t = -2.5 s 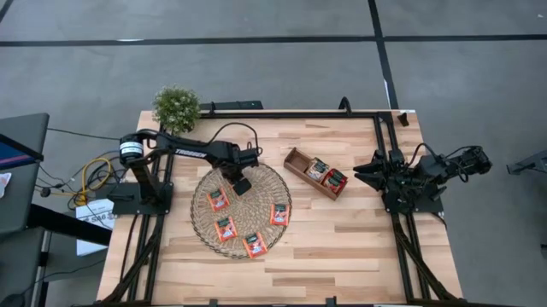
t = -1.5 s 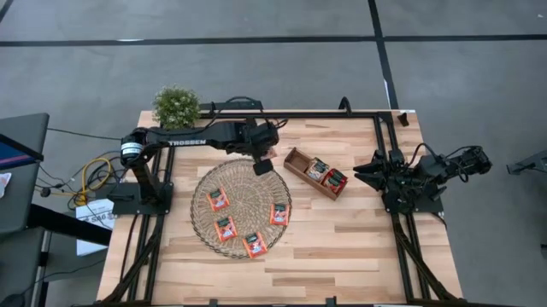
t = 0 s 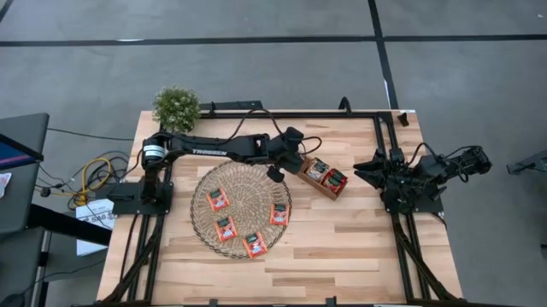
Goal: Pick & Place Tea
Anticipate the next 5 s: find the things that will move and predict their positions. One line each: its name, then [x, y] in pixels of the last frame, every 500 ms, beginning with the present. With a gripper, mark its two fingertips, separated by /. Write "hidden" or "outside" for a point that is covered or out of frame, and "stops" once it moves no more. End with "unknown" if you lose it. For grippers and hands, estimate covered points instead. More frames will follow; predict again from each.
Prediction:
robot's left gripper: [298, 156]/[298, 156] [298, 158]/[298, 158] [297, 153]/[297, 153] [298, 156]/[298, 156] [297, 158]/[297, 158] [298, 161]/[298, 161] [298, 156]/[296, 159] [279, 151]/[278, 158] [232, 172]/[233, 177] [209, 184]/[212, 189] [214, 185]/[216, 190]

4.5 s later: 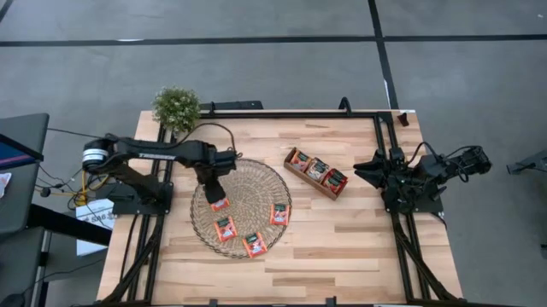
orange tea packet: [218, 200] [218, 200] [218, 200] [218, 200] [216, 201] [217, 196] [232, 179] [263, 165] [271, 157] stops
robot's left gripper: [209, 184]/[212, 189] [214, 185]/[216, 190] [212, 187]/[214, 192] [212, 191]/[215, 196] [211, 194]/[213, 197] [216, 188]/[216, 188] [228, 173]/[228, 173] [265, 152]/[265, 152] [271, 147]/[271, 147] stops
robot's right gripper: [354, 172]/[353, 167] [354, 169]/[353, 164] [354, 169]/[353, 164] [354, 169]/[353, 165] [353, 170]/[353, 165] [353, 169]/[353, 165] [354, 166]/[353, 162] [327, 164]/[327, 159] [290, 157]/[294, 147] [275, 152]/[280, 143] [275, 147]/[281, 139]

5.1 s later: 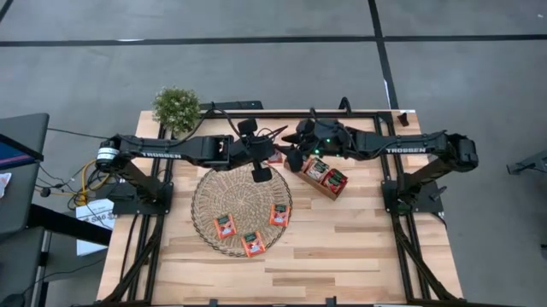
orange tea packet: [273, 153] [277, 154] [279, 154] [282, 148] [289, 142] [302, 139] [298, 148] stops
robot's left gripper: [271, 145]/[271, 145] [273, 145]/[273, 145] [275, 146]/[275, 146] [272, 142]/[272, 142] [239, 142]/[239, 142] [222, 146]/[222, 146] stops
robot's right gripper: [276, 148]/[281, 140] [277, 147]/[280, 141] [279, 142]/[279, 142] [280, 140]/[280, 140] [290, 134]/[290, 134] [303, 135]/[303, 135] [299, 146]/[299, 146] stops

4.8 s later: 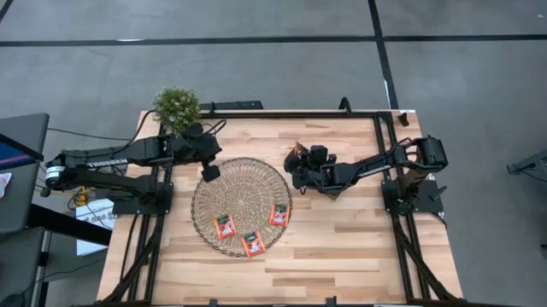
robot's left gripper: [222, 149]/[222, 149] [222, 149]/[222, 149] [223, 149]/[223, 149] [223, 149]/[223, 149] [223, 150]/[223, 150] [223, 149]/[223, 149] [223, 152]/[223, 152] [223, 157]/[223, 157] [220, 159]/[220, 159] [218, 164]/[218, 164] [218, 163]/[218, 163]
robot's right gripper: [301, 148]/[301, 148] [302, 149]/[302, 149] [300, 151]/[300, 151] [300, 152]/[300, 152] [297, 153]/[302, 152] [303, 149]/[308, 148] [296, 147]/[301, 144] [285, 191]/[287, 186] [289, 208]/[290, 203] [283, 205]/[284, 200] [282, 206]/[283, 201]

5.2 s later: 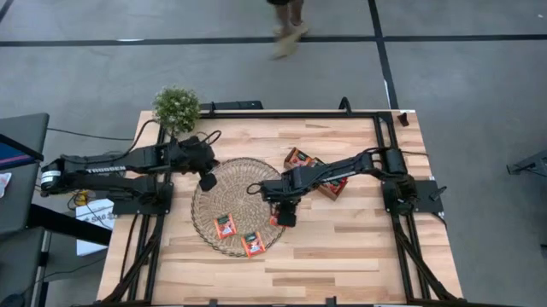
orange tea packet: [279, 215] [279, 215] [279, 215] [280, 215] [281, 210] [279, 204] hidden hidden hidden hidden hidden
robot's right gripper: [284, 209]/[284, 204] [281, 211]/[282, 206] [281, 211]/[282, 206] [288, 212]/[288, 207] [288, 208]/[288, 208] [290, 182]/[290, 182] [299, 156]/[299, 156] [304, 152]/[304, 152] [304, 155]/[304, 155] [306, 161]/[306, 161] [303, 160]/[303, 160]

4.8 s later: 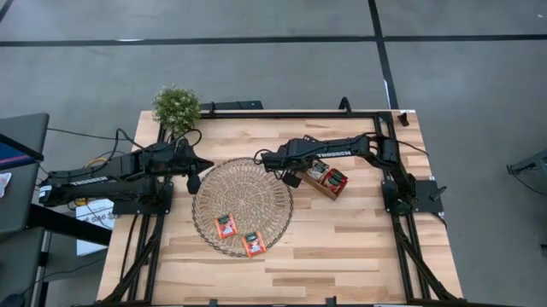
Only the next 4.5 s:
robot's left gripper: [214, 164]/[214, 164] [214, 163]/[214, 163] [214, 163]/[214, 163] [214, 165]/[214, 165] [215, 168]/[215, 168] [211, 176]/[211, 176] [213, 183]/[213, 183] [217, 209]/[217, 209] [221, 217]/[221, 217] [221, 215]/[221, 215]
robot's right gripper: [303, 160]/[303, 160] [302, 163]/[304, 160] [306, 160]/[310, 151] [291, 187]/[294, 179] [272, 215]/[271, 206] [265, 223]/[263, 215] [263, 219]/[261, 212] [263, 219]/[261, 211] [268, 212]/[267, 204] [274, 213]/[274, 206]

